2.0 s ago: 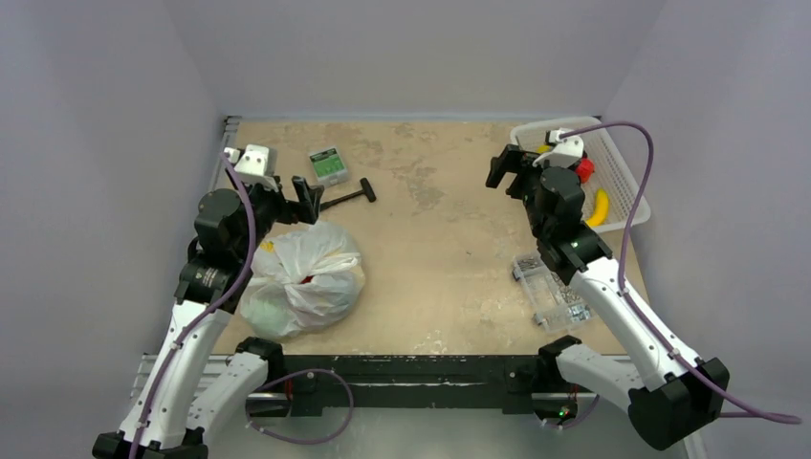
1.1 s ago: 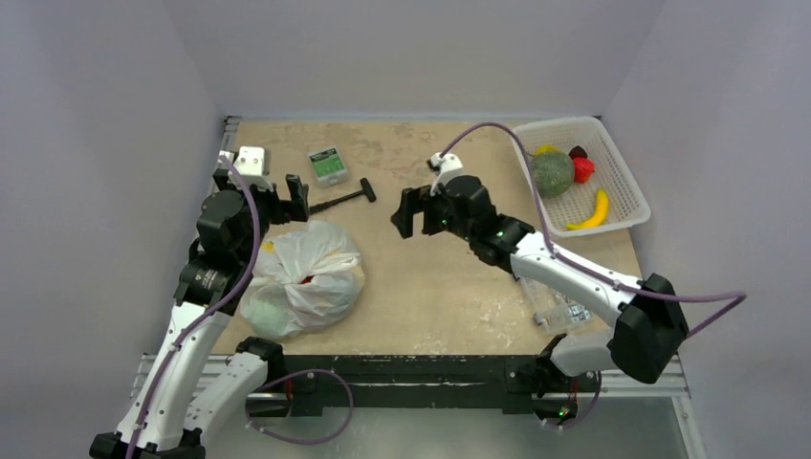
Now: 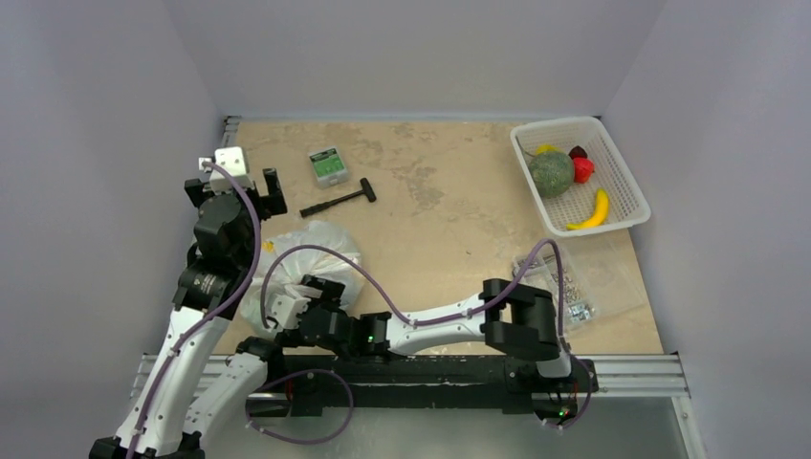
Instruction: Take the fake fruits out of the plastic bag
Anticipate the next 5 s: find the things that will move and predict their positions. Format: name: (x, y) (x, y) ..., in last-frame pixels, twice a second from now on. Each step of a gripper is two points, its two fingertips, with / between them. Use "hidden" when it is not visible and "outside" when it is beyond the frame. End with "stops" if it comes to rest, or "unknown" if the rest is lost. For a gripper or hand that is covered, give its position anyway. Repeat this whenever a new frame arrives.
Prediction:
white plastic bag with lemon print: (302, 278) (304, 278) (314, 278) (329, 269) (337, 264) (339, 264) (337, 267) (339, 264) (354, 251) (363, 251) (365, 251)
robot's left gripper: (222, 187)/(269, 180) (233, 186)/(279, 182) (274, 184)/(315, 190) (291, 187)/(329, 195) (296, 189)/(333, 198) (292, 188)/(330, 197) (304, 193)/(341, 204) (297, 189)/(334, 200) (285, 186)/(325, 196) (336, 208)/(361, 224) (362, 232)/(373, 241)
robot's right gripper: (294, 316)/(311, 279) (311, 301)/(320, 286) (337, 280)/(338, 278) (363, 246)/(372, 235) (350, 258)/(378, 241) (313, 328)/(326, 314) (369, 296)/(385, 285) (334, 326)/(358, 302) (348, 311)/(369, 294) (382, 268)/(411, 254) (399, 234)/(419, 231)

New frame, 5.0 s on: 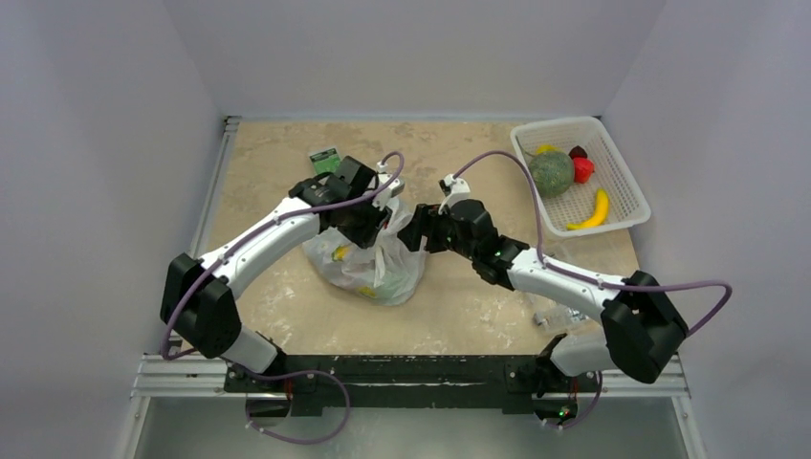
robot's left gripper: (362, 235)/(373, 243) (368, 240)/(368, 240) (364, 233)/(364, 233) (345, 226)/(345, 226) (348, 219)/(372, 237) (349, 228)/(349, 228) (322, 212)/(322, 212) (304, 200)/(304, 200) (301, 199)/(329, 211) (315, 199)/(341, 217) (305, 192)/(333, 208)
robot's right gripper: (398, 234)/(418, 232) (385, 232)/(401, 233) (386, 230)/(391, 231) (389, 225)/(389, 225) (386, 226)/(386, 226) (388, 226)/(388, 226) (409, 222)/(409, 222) (435, 234)/(435, 234) (406, 221)/(429, 212) (375, 245)/(396, 239) (362, 254)/(379, 266)

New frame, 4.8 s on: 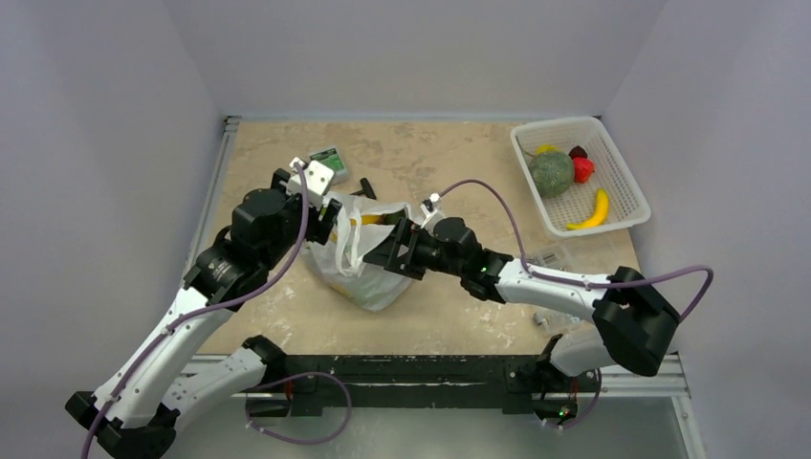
white plastic bag with lemon print: (362, 251) (362, 251) (362, 251) (362, 251) (362, 251) (362, 251) (349, 248) (351, 230) (358, 218) (359, 223) (361, 224)
robot's left gripper: (305, 193)/(333, 209) (314, 196)/(341, 214) (335, 212)/(363, 239) (327, 210)/(357, 231) (327, 210)/(355, 215) (346, 219)/(349, 219) (279, 189)/(279, 189) (273, 165)/(273, 165) (278, 263)/(302, 244) (281, 241)/(320, 241) (295, 232)/(321, 237)
robot's right gripper: (364, 258)/(382, 267) (364, 260)/(366, 261) (365, 254)/(365, 254) (366, 254)/(366, 254) (368, 253)/(368, 253) (374, 247)/(374, 247) (391, 240)/(391, 240) (406, 127)/(406, 127) (417, 205)/(417, 205) (411, 217)/(411, 217) (411, 220)/(411, 220)

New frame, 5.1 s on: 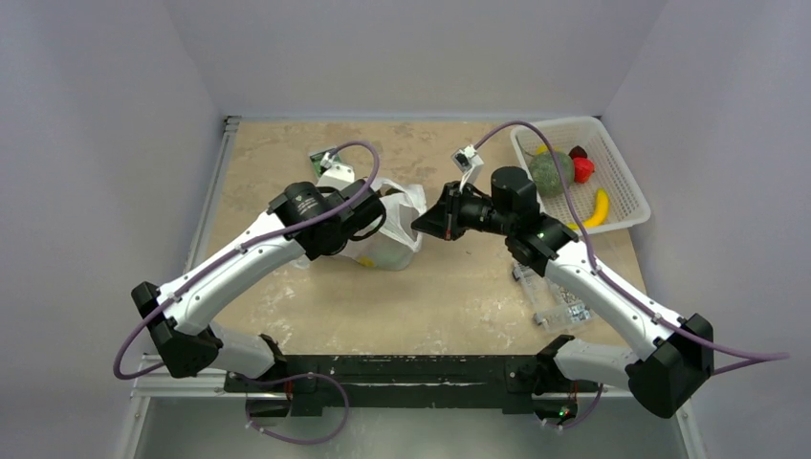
white plastic bag with lemon print: (361, 224) (357, 221) (374, 226) (373, 226) (368, 224) (366, 224) (368, 224) (370, 225) (349, 239) (356, 250) (357, 250)
robot's left gripper: (305, 237)/(308, 237) (271, 184)/(271, 184) (301, 231)/(330, 239) (304, 214)/(338, 236) (361, 223)/(379, 264) (353, 202)/(362, 218) (332, 205)/(345, 228) (305, 188)/(305, 188) (262, 190)/(262, 190) (273, 220)/(273, 220) (274, 215)/(274, 215)
robot's right gripper: (413, 224)/(413, 224) (418, 171)/(418, 171) (415, 180)/(415, 180) (414, 181)/(414, 181) (414, 182)/(414, 182) (413, 183)/(413, 183) (413, 184)/(413, 184) (413, 180)/(413, 180) (405, 147)/(405, 147) (396, 207)/(420, 199) (405, 212)/(405, 212)

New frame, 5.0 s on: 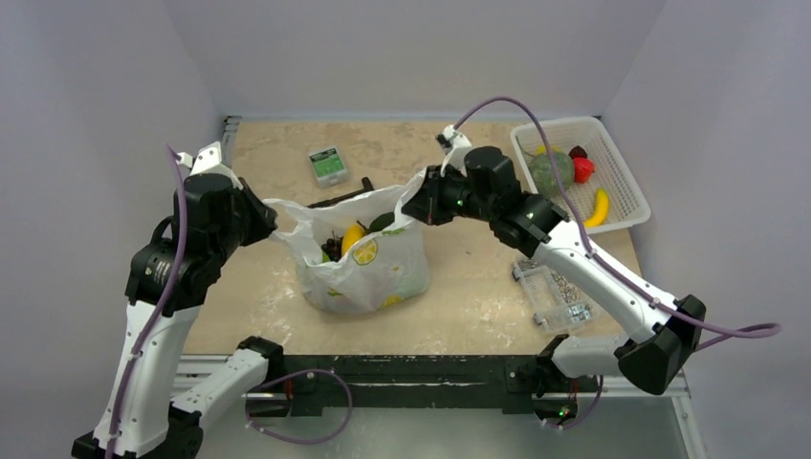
white plastic bag with lemon print: (357, 250) (369, 241) (373, 237) (372, 238) (370, 238) (365, 242) (364, 248) (367, 249) (370, 247) (379, 248) (380, 254)
robot's left gripper: (274, 212)/(274, 212) (259, 197)/(259, 197) (274, 222)/(274, 222) (282, 222)/(282, 222) (282, 227)/(282, 227) (277, 233)/(277, 233) (271, 251)/(271, 251) (239, 267)/(278, 252) (283, 249)/(322, 250) (295, 247)/(336, 248) (280, 276)/(321, 275)
robot's right gripper: (405, 206)/(405, 206) (437, 173)/(437, 173) (452, 184)/(467, 182) (404, 135)/(434, 124) (360, 209)/(367, 205) (371, 252)/(377, 247) (365, 293)/(369, 289) (345, 281)/(362, 265) (344, 283)/(356, 272) (364, 270)/(373, 265) (388, 275)/(401, 266)

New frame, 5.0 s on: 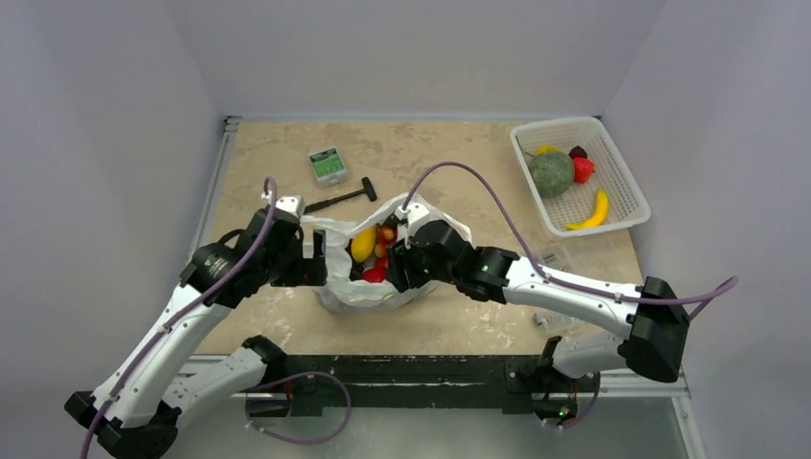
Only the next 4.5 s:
white plastic bag with lemon print: (380, 255) (376, 256) (370, 265) (370, 267) (370, 273) (373, 272) (378, 268) stops
red fake apple: (374, 279) hidden (368, 290) (371, 290) (370, 294) (369, 294) (364, 287) (360, 276) (400, 208) hidden
robot's left gripper: (283, 273)/(324, 273) (322, 266)/(327, 266) (319, 251)/(319, 251) (317, 267)/(317, 267) (314, 284)/(314, 284) (316, 285)/(316, 285) (315, 272)/(315, 272) stops
robot's right gripper: (385, 275)/(399, 266) (358, 272)/(369, 264) (367, 302)/(374, 295) (391, 296)/(399, 290) (362, 278)/(374, 270) (362, 297)/(382, 278) (363, 297)/(377, 284) (352, 271)/(368, 259) (374, 222)/(394, 213) (503, 144)/(525, 150)

